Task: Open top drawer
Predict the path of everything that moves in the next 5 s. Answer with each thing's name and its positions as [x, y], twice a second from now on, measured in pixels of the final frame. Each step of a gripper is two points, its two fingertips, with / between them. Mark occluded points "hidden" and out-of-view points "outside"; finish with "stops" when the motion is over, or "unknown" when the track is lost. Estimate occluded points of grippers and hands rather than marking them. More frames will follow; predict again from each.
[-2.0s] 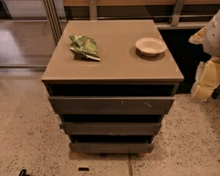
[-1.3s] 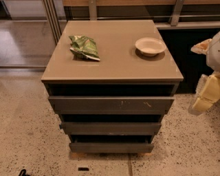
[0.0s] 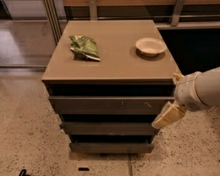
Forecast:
robot gripper with yellow fingers: [171, 75]/[153, 126] [166, 84]/[148, 131] [159, 92]/[142, 133] [155, 99]/[144, 126] [151, 106]/[146, 118] [147, 111]/[146, 114] [142, 112]/[141, 115] [140, 101]/[139, 104] [140, 97]/[138, 100] [142, 96]/[140, 98] [144, 91]/[142, 94]

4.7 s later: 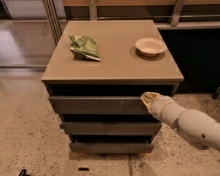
grey drawer: [111, 100] [111, 100] [111, 100] [111, 100] [112, 100] [111, 103] [111, 106] [111, 108] [111, 109] [111, 110] [111, 113]
robot gripper with yellow fingers: [143, 94]/[141, 97] [144, 90]/[142, 93] [144, 88]/[142, 91] [143, 88]/[141, 91] [142, 88]/[140, 91] [141, 91]/[140, 94] [141, 95]/[140, 97] [140, 99]/[139, 101] [140, 101]/[139, 103] [141, 103]/[139, 105] [141, 108]/[140, 110]

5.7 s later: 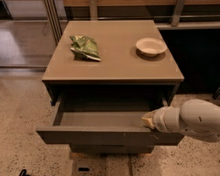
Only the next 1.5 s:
robot gripper with yellow fingers: [143, 117]/[142, 119] [143, 119]/[142, 121] [141, 115]/[140, 117] [139, 110]/[137, 113]

